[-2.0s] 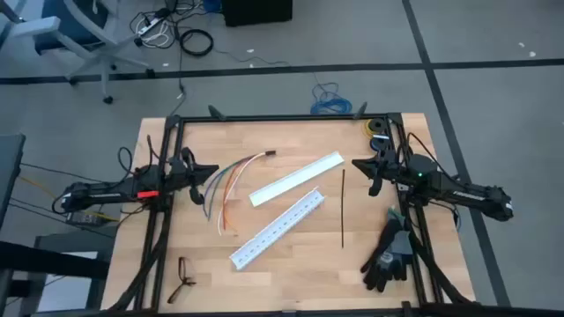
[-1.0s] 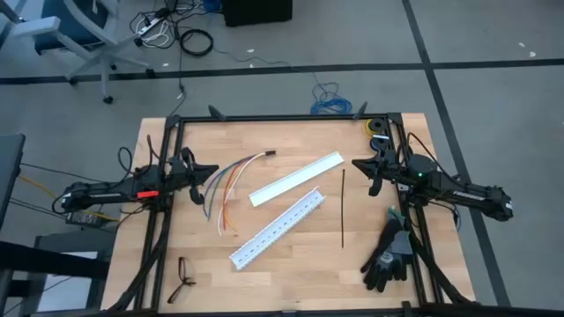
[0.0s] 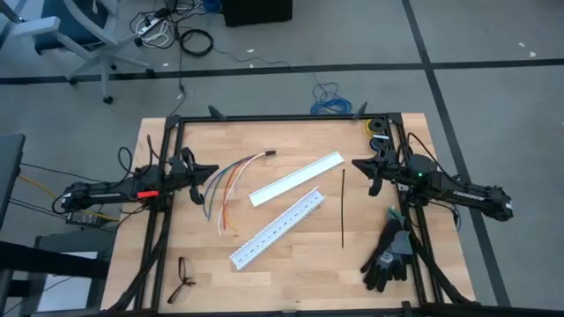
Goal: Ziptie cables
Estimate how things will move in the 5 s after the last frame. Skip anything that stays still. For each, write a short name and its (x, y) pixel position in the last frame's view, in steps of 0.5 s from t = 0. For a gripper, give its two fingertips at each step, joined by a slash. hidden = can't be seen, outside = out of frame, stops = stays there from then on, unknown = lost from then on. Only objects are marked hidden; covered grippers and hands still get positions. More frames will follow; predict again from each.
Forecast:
robot's left gripper: (219, 167)/(219, 168) (219, 167)/(219, 168) (218, 167)/(219, 167) (218, 166)/(218, 166) (239, 170)/(239, 170) (282, 167)/(283, 168) (324, 175)/(328, 182) (341, 185)/(345, 192) (338, 192)/(342, 198) (349, 198)/(350, 199) (337, 216)/(337, 216)

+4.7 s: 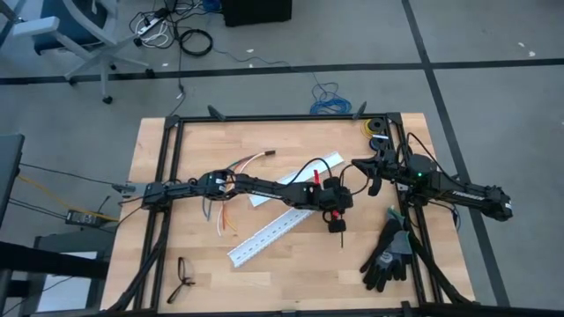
black zip tie: (342, 209) (331, 213) (320, 217) (312, 217) (309, 217) (309, 217) (309, 217) (309, 217) (309, 217) (309, 217) hidden
white slotted cable duct: (275, 227) (275, 228) (275, 229) (276, 231) (276, 231) (266, 227) (256, 223) (251, 221) stops
white flat duct cover: (296, 179) (296, 179) (296, 179) (296, 179) (296, 179) (291, 172) (286, 165) (283, 161) stops
robot's left gripper: (347, 206)/(347, 206) (331, 221)/(331, 221) (313, 223)/(313, 223) (305, 223)/(305, 223) (303, 225)/(303, 225) (309, 223)/(309, 223) (291, 215)/(291, 215) (288, 210)/(288, 210) (308, 210)/(308, 210) (317, 202)/(318, 203) (322, 194)/(325, 199)

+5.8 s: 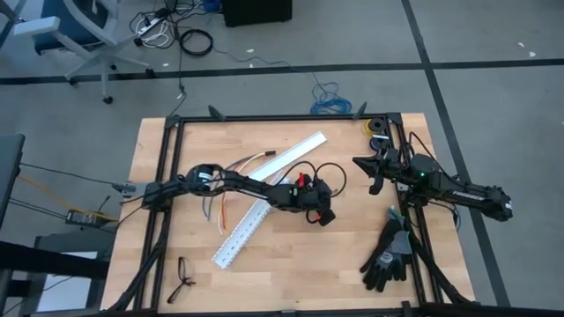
robot's left gripper: (324, 198)/(324, 198) (316, 200)/(316, 200) (299, 200)/(299, 200) (280, 187)/(280, 187) (265, 171)/(265, 171) (264, 167)/(264, 167) (266, 166)/(266, 166) (261, 163)/(261, 163) (256, 158)/(256, 158) stops
robot's right gripper: (354, 159)/(354, 158) (354, 158)/(354, 158) (354, 159)/(354, 158) (354, 158)/(354, 158) (354, 158)/(354, 158) (354, 158)/(354, 158) (345, 169)/(345, 169) (309, 175)/(309, 175) (270, 159)/(270, 159) (256, 149)/(258, 146) (257, 146)/(258, 146)

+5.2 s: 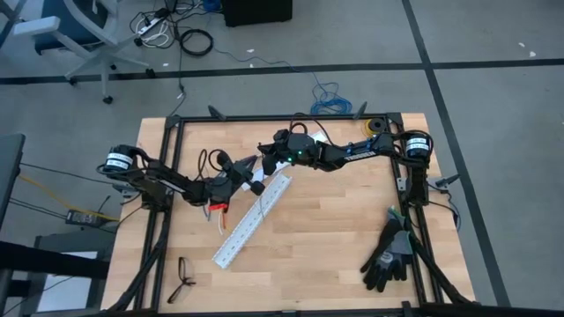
black zip tie: (261, 187) (273, 188) stops
robot's left gripper: (256, 156)/(258, 157) (257, 166)/(260, 171) (266, 170)/(267, 174) (267, 166)/(268, 170) (273, 168)/(274, 172) (273, 171)/(273, 171) (272, 170)/(272, 170) (270, 163)/(270, 163) (275, 162)/(275, 162) stops
robot's right gripper: (258, 147)/(258, 147) (266, 153)/(266, 153) (266, 163)/(266, 163) (264, 164)/(264, 164) (264, 167)/(264, 167) (264, 167)/(264, 167) (267, 168)/(268, 163) (271, 171)/(271, 166) (269, 170)/(269, 166) (270, 173)/(270, 173) (270, 177)/(270, 177)

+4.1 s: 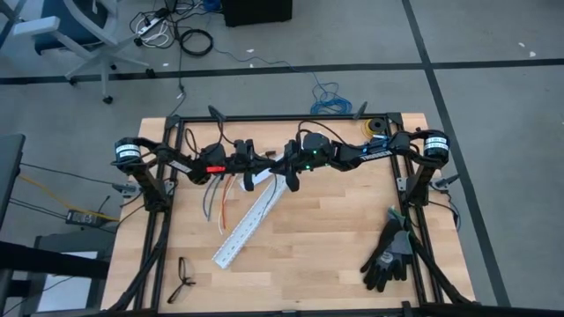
robot's left gripper: (275, 162)/(275, 162) (275, 162)/(275, 162) (275, 159)/(275, 159) (273, 153)/(274, 155) (272, 151)/(273, 155) (262, 152)/(262, 155) (269, 156)/(268, 159) stops
robot's right gripper: (269, 169)/(269, 167) (270, 174)/(270, 174) (270, 178)/(270, 178) (272, 180)/(272, 180) (271, 178)/(271, 178) (270, 176)/(270, 176) (269, 174)/(269, 174) (270, 173)/(270, 173) (270, 169)/(270, 169) stops

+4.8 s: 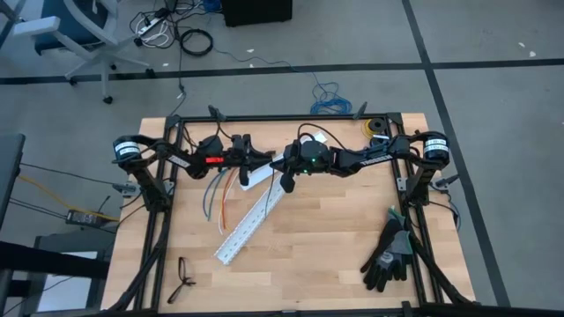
robot's right gripper: (270, 165)/(270, 165) (269, 167)/(269, 167) (269, 169)/(269, 169) (269, 169)/(269, 169) (269, 169)/(269, 169) (269, 169)/(269, 169) (269, 169)/(269, 169) (277, 170)/(278, 167) (288, 175)/(287, 171) (282, 176)/(280, 174) (278, 175)/(274, 174)

